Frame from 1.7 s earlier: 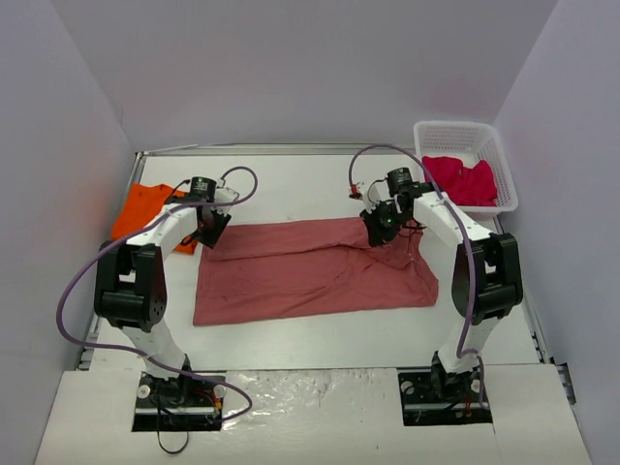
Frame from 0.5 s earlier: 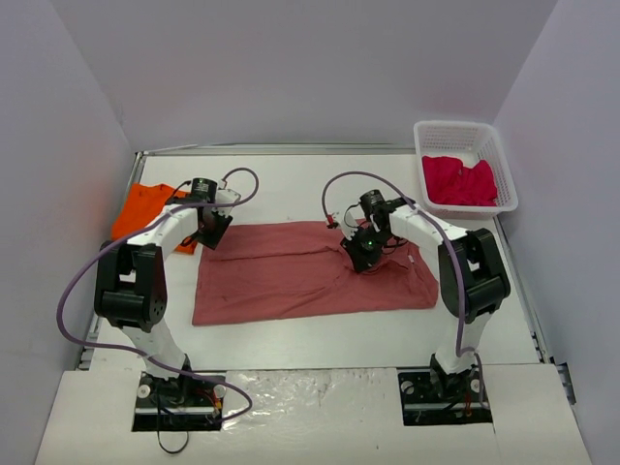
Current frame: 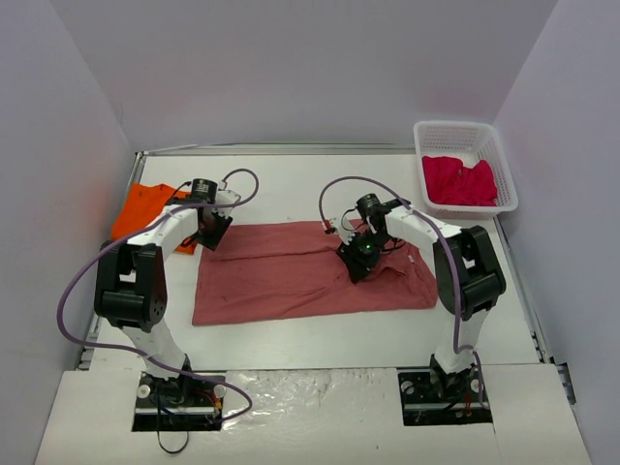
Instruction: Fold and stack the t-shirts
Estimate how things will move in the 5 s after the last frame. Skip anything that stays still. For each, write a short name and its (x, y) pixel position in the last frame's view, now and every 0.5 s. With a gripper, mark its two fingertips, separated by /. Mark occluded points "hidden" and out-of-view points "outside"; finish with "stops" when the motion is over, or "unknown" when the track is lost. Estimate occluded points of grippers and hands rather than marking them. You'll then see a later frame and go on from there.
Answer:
robot's left gripper: (203, 244)/(211, 249) (203, 244)/(211, 249) (203, 244)/(211, 249) (203, 245)/(211, 249) (205, 245)/(213, 249) (208, 245)/(216, 250) (217, 247)/(220, 249) (221, 249)/(221, 249) (221, 252)/(221, 252) (217, 265)/(217, 265) (232, 277)/(232, 277)
robot's right gripper: (353, 283)/(356, 277) (350, 277)/(352, 271) (372, 256)/(372, 256) (384, 267)/(384, 267) (387, 281)/(387, 281) (386, 270)/(386, 270) (392, 251)/(392, 251) (401, 253)/(401, 253) (399, 259)/(399, 259) (394, 240)/(394, 240) (383, 208)/(383, 208)

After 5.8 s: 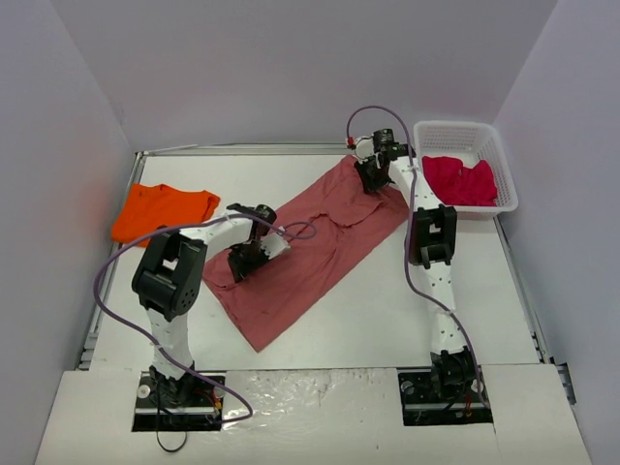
dusty pink t-shirt: (302, 251) (301, 254) (300, 256) (299, 257) (299, 257) (299, 257) (299, 257) (300, 256) (301, 253) (311, 249) (316, 247)
robot's left gripper: (239, 283)/(239, 283) (244, 292)/(244, 292) (246, 298)/(246, 298) (268, 262)/(269, 263) (244, 254)/(244, 254) (247, 252)/(247, 252) (253, 260)/(253, 260) (254, 262)/(254, 262) (262, 268)/(262, 268) (281, 274)/(281, 274) (291, 278)/(291, 278)
robot's right gripper: (363, 192)/(363, 192) (350, 188)/(352, 187) (342, 186)/(344, 185) (346, 169)/(351, 165) (364, 190)/(364, 190) (363, 219)/(363, 219) (360, 228)/(360, 228) (356, 220)/(356, 220) (347, 204)/(347, 204) (340, 193)/(340, 193) (338, 191)/(338, 191)

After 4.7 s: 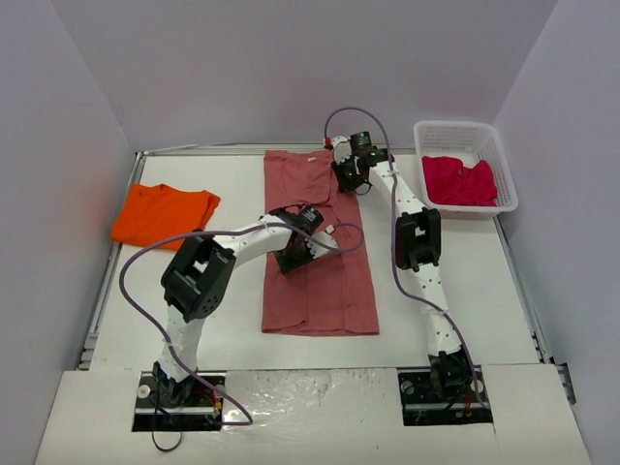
dusty pink t-shirt: (316, 247) (317, 248) (318, 248) (319, 249) (319, 249) (319, 249) (317, 247) (314, 240) (316, 230) (314, 225) (314, 224)
robot's left gripper: (287, 276)/(287, 276) (291, 279)/(291, 279) (279, 276)/(279, 276) (269, 242)/(270, 244) (263, 273)/(263, 273) (274, 278)/(274, 278) (274, 272)/(274, 272) (270, 261)/(270, 261) (270, 249)/(270, 249) (268, 243)/(269, 245) (251, 203)/(257, 209)
robot's right gripper: (338, 192)/(338, 192) (338, 191)/(338, 191) (339, 182)/(342, 180) (354, 180)/(361, 174) (368, 241)/(368, 241) (361, 260)/(361, 260) (356, 258)/(356, 258) (356, 251)/(356, 251) (353, 232)/(353, 232) (354, 230)/(354, 230) (362, 210)/(365, 207)

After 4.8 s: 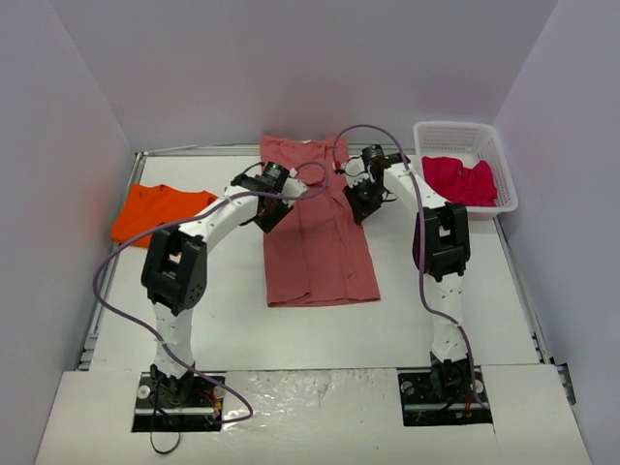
robot's left gripper: (262, 226)/(266, 230) (246, 241)/(248, 243) (250, 280)/(252, 286) (273, 302)/(273, 309) (274, 303)/(274, 310) (275, 303)/(275, 303) (273, 292)/(273, 292) (271, 289)/(271, 289) (269, 291)/(269, 291) (268, 290)/(268, 290) (264, 289)/(264, 289)
robot's right gripper: (357, 222)/(358, 222) (372, 245)/(378, 238) (382, 266)/(393, 251) (383, 261)/(395, 249) (388, 252)/(401, 241) (387, 254)/(400, 242) (384, 260)/(394, 249) (383, 284)/(389, 267) (375, 297)/(378, 282) (366, 309)/(368, 293) (361, 310)/(363, 296)

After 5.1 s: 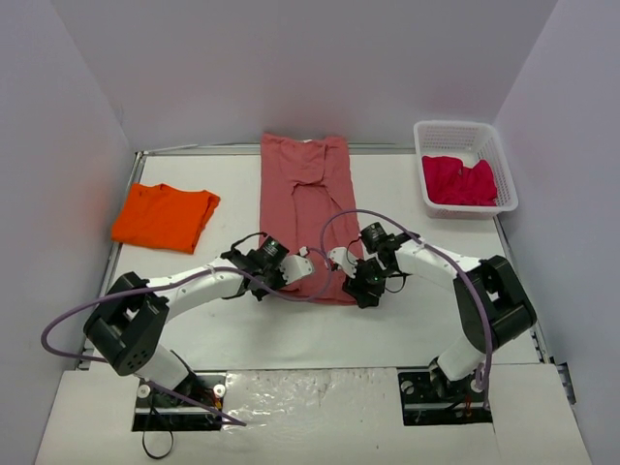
dusty pink t-shirt: (309, 223) (309, 222) (309, 223) (309, 224) (310, 230) (310, 221) (310, 213) (310, 208) (310, 206) stops
robot's left gripper: (264, 288)/(264, 288) (267, 287)/(267, 287) (265, 284)/(265, 284) (262, 286)/(262, 286) (260, 297)/(260, 297) (262, 274)/(262, 274) (260, 253)/(260, 253) (258, 233)/(258, 233) (264, 225)/(264, 225) (266, 211)/(266, 211) (264, 209)/(264, 209)
robot's right gripper: (360, 308)/(362, 296) (358, 297)/(358, 297) (361, 300)/(361, 300) (360, 293)/(360, 293) (362, 299)/(362, 299) (356, 285)/(356, 285) (360, 248)/(360, 248) (356, 228)/(356, 228) (351, 215)/(351, 215) (352, 207)/(352, 207) (349, 204)/(349, 204)

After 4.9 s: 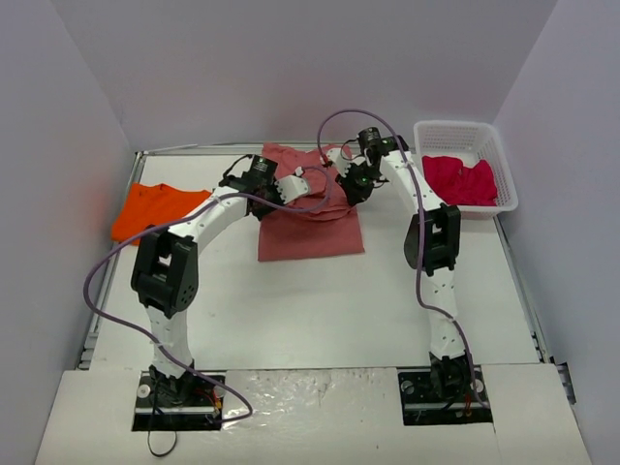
robot's left gripper: (265, 211)/(265, 211) (266, 207)/(266, 207) (266, 206)/(266, 206) (267, 186)/(268, 189) (263, 199)/(264, 200) (268, 228)/(268, 228) (272, 221)/(272, 221) (271, 220)/(271, 220) (271, 223)/(271, 223) (268, 230)/(268, 230) (270, 267)/(271, 269)
robot's right gripper: (349, 205)/(349, 205) (350, 200)/(350, 200) (349, 204)/(352, 198) (346, 196)/(354, 185) (355, 166)/(355, 166) (350, 197)/(350, 197) (329, 206)/(329, 206) (324, 212)/(324, 212) (321, 207)/(321, 207) (329, 220)/(334, 213) (343, 227)/(349, 218)

